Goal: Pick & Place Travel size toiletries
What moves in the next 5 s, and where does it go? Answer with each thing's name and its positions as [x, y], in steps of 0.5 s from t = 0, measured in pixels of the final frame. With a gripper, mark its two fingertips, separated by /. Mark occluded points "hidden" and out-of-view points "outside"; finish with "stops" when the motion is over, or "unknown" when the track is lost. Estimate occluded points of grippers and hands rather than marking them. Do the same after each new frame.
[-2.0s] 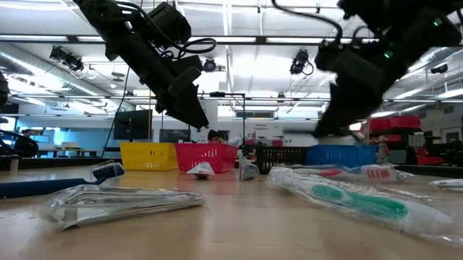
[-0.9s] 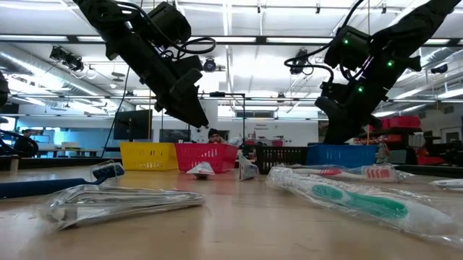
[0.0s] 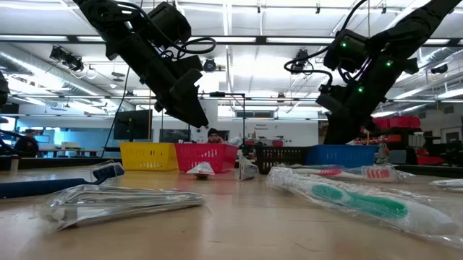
wrapped metal nail clipper: [123, 205] [123, 205] [123, 205] [123, 205] [123, 205] [123, 205] [123, 205] [123, 205] [123, 205] [123, 205] [143, 210]
robot's left gripper: [201, 126]/[207, 124] [201, 126]/[207, 124] [201, 126]/[207, 124] [201, 126]/[207, 124] [201, 126]/[207, 124] [201, 126]/[207, 124] [209, 118]/[216, 114] [222, 101]/[225, 85] [214, 38]/[219, 7] [161, 153]/[167, 134] [153, 225]/[149, 226]
robot's right gripper: [324, 150]/[327, 151] [324, 149]/[327, 151] [322, 147]/[326, 148] [316, 144]/[327, 147] [301, 129]/[310, 133] [274, 89]/[279, 97] [282, 104]/[286, 110] [283, 106]/[286, 109] [277, 92]/[282, 94] [278, 113]/[283, 116] [279, 150]/[284, 150]

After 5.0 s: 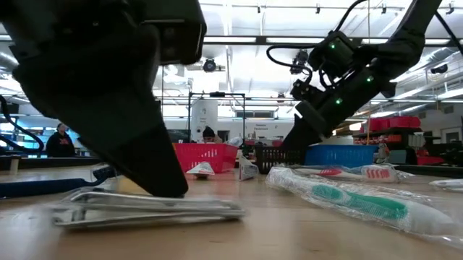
wrapped metal nail clipper: [143, 210] [127, 214] [110, 218] [111, 220] [124, 210] [142, 162] [151, 103] [154, 125] hidden hidden hidden
robot's left gripper: [153, 225]/[149, 226] [205, 157]/[207, 155] [174, 121]/[154, 84] [122, 219]/[76, 229] [119, 234]/[106, 242] [167, 114]/[168, 112] [155, 105]/[158, 106] [153, 126]/[156, 128] [156, 148]/[162, 151] [165, 124]/[173, 126] [169, 71]/[172, 69]
robot's right gripper: [279, 150]/[284, 150] [272, 139]/[276, 139] [271, 138]/[275, 138] [272, 139]/[276, 140] [272, 140]/[277, 140] [272, 140]/[277, 140] [272, 140]/[277, 140] [270, 136]/[275, 137] [266, 129]/[271, 131] [266, 130]/[270, 133] [268, 119]/[268, 124]

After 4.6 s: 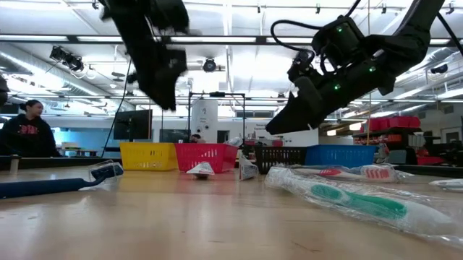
wrapped red and white toothbrush: [344, 173] [344, 173] [344, 173] [344, 173] [344, 173] [347, 173] [349, 173] [323, 159] [271, 103] [252, 86] [249, 66]
robot's left gripper: [167, 109]/[174, 110] [171, 74]/[173, 71] [185, 82]/[184, 75] [184, 84]/[184, 76] [184, 84]/[184, 76] [184, 83]/[184, 75] [184, 83]/[184, 75] [184, 83]/[184, 75] [184, 83]/[184, 75] [194, 67]/[198, 61] [228, 56]/[230, 45]
robot's right gripper: [266, 129]/[269, 132] [270, 117]/[270, 123] [288, 105]/[283, 116] [316, 160]/[318, 160] [333, 159]/[336, 156] [341, 175]/[343, 173] [345, 177]/[347, 176] [325, 162]/[325, 162] [267, 103]/[267, 103] [249, 90]/[249, 91] [240, 59]/[240, 60]

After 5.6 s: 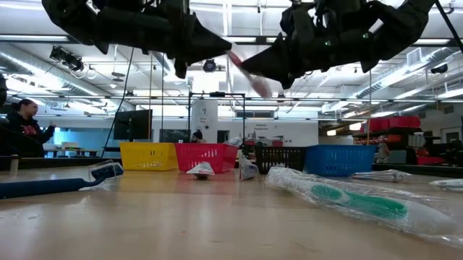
wrapped red and white toothbrush: [247, 69] [219, 108] [198, 119] [195, 124] [204, 136] [212, 144] stops
robot's left gripper: [230, 52]/[230, 50] [214, 95]/[215, 94] [201, 89]/[201, 88] [199, 113]/[200, 112] [201, 127]/[205, 126] [206, 95]/[210, 93] [193, 89]/[195, 88] [195, 108]/[198, 103] [187, 116]/[191, 112] stops
robot's right gripper: [242, 66]/[242, 68] [258, 113]/[261, 116] [263, 120]/[264, 122] [264, 122]/[265, 124] [264, 121]/[265, 123] [264, 121]/[265, 124] [290, 88]/[289, 91] [313, 97]/[306, 102] [261, 107]/[253, 109] [242, 136]/[231, 134] [244, 154]/[233, 152]

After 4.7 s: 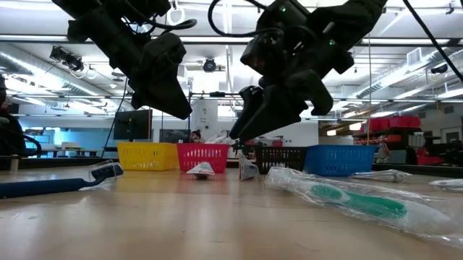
small white toothpaste tube: [247, 168] [250, 168] [263, 170] [264, 163] [270, 140] [275, 122] [273, 137] hidden hidden hidden hidden
robot's right gripper: [242, 139]/[232, 137] [244, 166]/[233, 163] [246, 173]/[242, 170] [240, 168]/[240, 168] [238, 131]/[238, 131] [256, 119]/[256, 119] [253, 136]/[254, 135] [247, 135]/[248, 135] [247, 132]/[247, 133] [269, 145]/[267, 146] [327, 173]/[327, 171]

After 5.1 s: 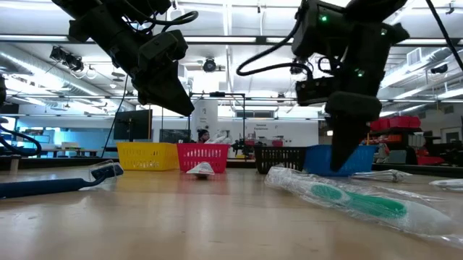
wrapped metal nail clipper: [381, 176] [381, 176] [381, 176] [380, 176] [374, 173] [346, 160] [313, 141] [280, 118] [275, 115] [259, 96] [246, 66]
robot's left gripper: [190, 114]/[193, 110] [190, 114]/[193, 110] [190, 114]/[193, 110] [190, 114]/[193, 110] [196, 108]/[199, 104] [195, 109]/[199, 104] [195, 109]/[199, 104] [196, 108]/[199, 103] [210, 89]/[214, 84] [222, 71]/[224, 64] [227, 58]/[226, 50]
robot's right gripper: [334, 171]/[335, 168] [380, 157]/[385, 154] [377, 158]/[384, 156] [377, 175]/[386, 173] [380, 187]/[387, 186] [372, 182]/[375, 182] [306, 141]/[307, 144] [275, 116]/[276, 119] [271, 115]/[272, 118] [257, 95]/[257, 98] [243, 65]/[243, 70]

